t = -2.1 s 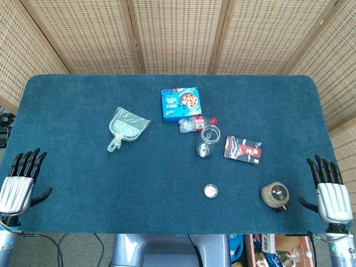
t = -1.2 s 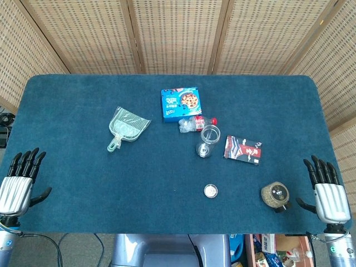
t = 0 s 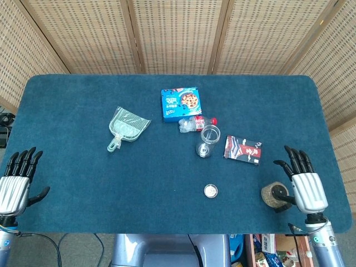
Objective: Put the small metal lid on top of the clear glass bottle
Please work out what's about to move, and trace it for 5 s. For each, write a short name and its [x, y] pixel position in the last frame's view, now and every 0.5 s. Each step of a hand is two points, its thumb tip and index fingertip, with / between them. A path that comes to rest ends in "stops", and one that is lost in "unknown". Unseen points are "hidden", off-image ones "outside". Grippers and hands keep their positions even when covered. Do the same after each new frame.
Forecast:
left robot hand: [49, 187]/[42, 152] [50, 187]/[43, 151] [50, 187]/[44, 152] [51, 187]/[44, 151] [52, 188]/[46, 152] [53, 188]/[48, 153] [54, 189]/[49, 153] stops
right robot hand: [275, 195]/[274, 162] [246, 197]/[241, 171] [230, 200]/[225, 178] [223, 199]/[219, 179] [219, 197]/[215, 181] [214, 196]/[212, 183] [212, 196]/[211, 184] [211, 196]/[210, 185] [210, 195]/[209, 185] stops

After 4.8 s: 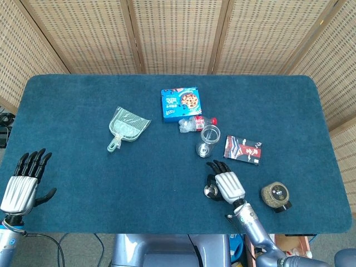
small round metal lid: [211, 191] [211, 191] [211, 190] [211, 190] [211, 190] [212, 189] [215, 186] [228, 180] [235, 168] [236, 152] [230, 139]
left robot hand: [56, 189]/[51, 154] [56, 189]/[52, 154] [57, 189]/[53, 154] [57, 189]/[53, 154] [57, 189]/[52, 154] [57, 189]/[52, 154] [56, 189]/[51, 154] [55, 189]/[50, 153] [54, 189]/[49, 153] [52, 187]/[46, 151] [51, 186]/[44, 150]
right robot hand: [209, 194]/[209, 186] [209, 193]/[210, 186] [211, 192]/[212, 187] [211, 192]/[212, 187] [211, 191]/[212, 187] [211, 191]/[212, 186] [214, 188]/[215, 184] [226, 181]/[229, 177] [235, 169]/[237, 165] [235, 153]/[237, 149] [231, 138]/[231, 135]

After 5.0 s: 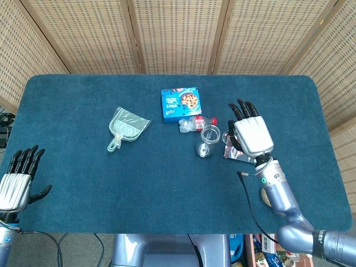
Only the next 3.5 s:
small round metal lid: [230, 139] [219, 133] [212, 132] stops
left robot hand: [51, 186]/[44, 150] [54, 185]/[48, 150] [55, 185]/[50, 149] [55, 184]/[50, 149] [56, 184]/[51, 149] [56, 185]/[51, 149] [55, 184]/[50, 149] [54, 184]/[48, 149]
right robot hand: [231, 138]/[231, 135] [220, 133]/[220, 130] [213, 132]/[213, 129] [212, 132]/[212, 129] [213, 135]/[211, 128] [215, 139]/[211, 121] [229, 134]/[223, 104] [262, 153]/[263, 114]

